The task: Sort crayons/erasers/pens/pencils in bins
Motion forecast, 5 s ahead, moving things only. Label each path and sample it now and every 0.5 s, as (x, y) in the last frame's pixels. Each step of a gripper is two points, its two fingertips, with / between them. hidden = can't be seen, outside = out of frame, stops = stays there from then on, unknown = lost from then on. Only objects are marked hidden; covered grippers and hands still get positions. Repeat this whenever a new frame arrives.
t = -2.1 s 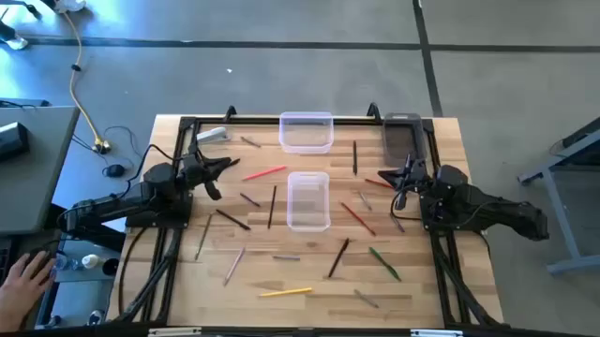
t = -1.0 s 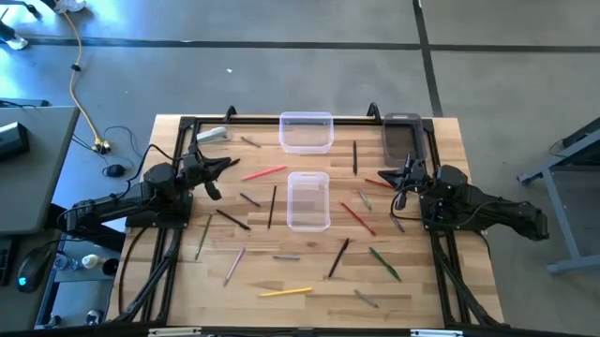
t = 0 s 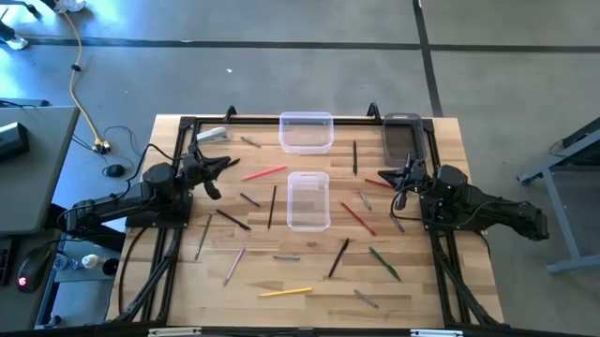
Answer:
robot's left gripper: (231, 159)/(231, 159) (227, 153)/(227, 153) (228, 159)/(228, 159) (238, 158)/(238, 158) (251, 175)/(251, 175) (254, 198)/(254, 198) (249, 211)/(249, 211) (250, 225)/(250, 225) (247, 226)/(246, 231) stops

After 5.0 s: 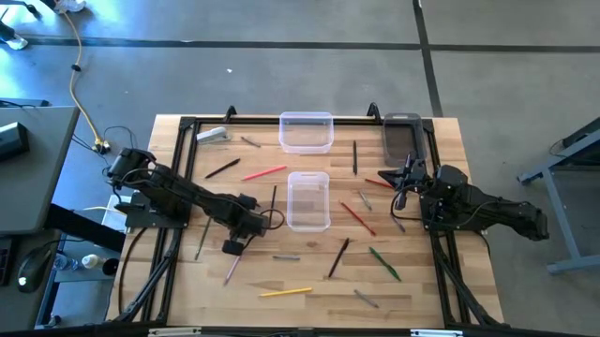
black pen: hidden hidden (268, 202) (280, 201) (298, 199) (310, 200) (308, 200) stops
robot's left gripper: (247, 228)/(247, 229) (255, 225)/(254, 226) (275, 207)/(275, 208) (301, 192)/(302, 192) (317, 180)/(317, 180) (326, 180)/(326, 181) (321, 184)/(321, 184) (319, 181)/(321, 184) (320, 171)/(321, 171) (310, 171)/(310, 171) (293, 175)/(293, 175)

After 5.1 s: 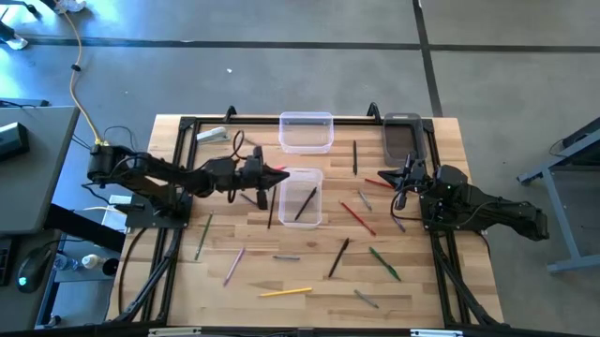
robot's left gripper: (289, 175)/(289, 175) (270, 169)/(270, 169) (262, 165)/(262, 165) (265, 162)/(265, 162) stops
robot's right gripper: (377, 173)/(377, 173) (377, 173)/(377, 173) (381, 165)/(381, 165) (379, 163)/(379, 163) (369, 183)/(369, 183) (364, 217)/(365, 217) (359, 228)/(364, 224) (359, 224)/(364, 220) (361, 221)/(362, 221) (360, 219)/(360, 219) (357, 181)/(357, 180)

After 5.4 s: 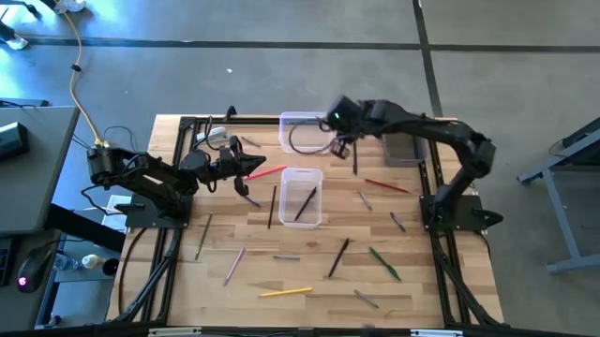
robot's right gripper: (339, 133)/(340, 132) (311, 122)/(312, 121) (312, 135)/(312, 134) (311, 138)/(312, 137) (317, 138)/(319, 134) (309, 121)/(309, 121) (295, 126)/(295, 126) (327, 131)/(327, 131) (355, 129)/(355, 129) (355, 163)/(355, 163) (359, 176)/(359, 176)

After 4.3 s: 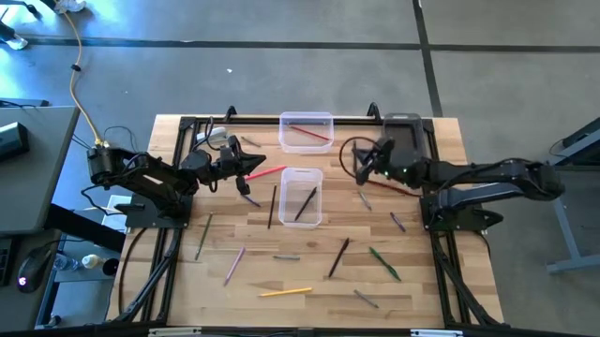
robot's right gripper: (352, 151)/(352, 151) (359, 174)/(359, 174) (356, 181)/(356, 181) (355, 197)/(357, 195) (362, 205)/(369, 201) (361, 196)/(366, 193) (363, 200)/(366, 198) (362, 196)/(362, 195) (389, 156)/(390, 155) (402, 136)/(403, 136) (397, 140)/(398, 140)

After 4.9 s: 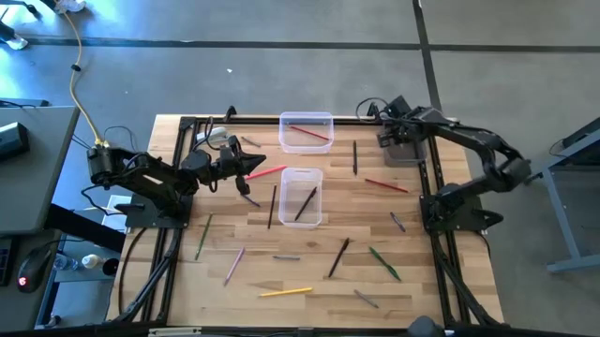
robot's left gripper: (266, 157)/(266, 157) (266, 157)/(266, 157) (266, 157)/(266, 157) (267, 158)/(267, 158) (282, 167)/(282, 167) (265, 178)/(265, 178) (245, 195)/(245, 195) (249, 198)/(248, 202) (250, 199)/(249, 204) (246, 204)/(246, 204) (248, 198)/(248, 199)
robot's right gripper: (398, 138)/(399, 138) (394, 143)/(395, 143) (393, 143)/(398, 142) (376, 134)/(377, 133) (358, 152)/(358, 152) (358, 160)/(358, 160) stops

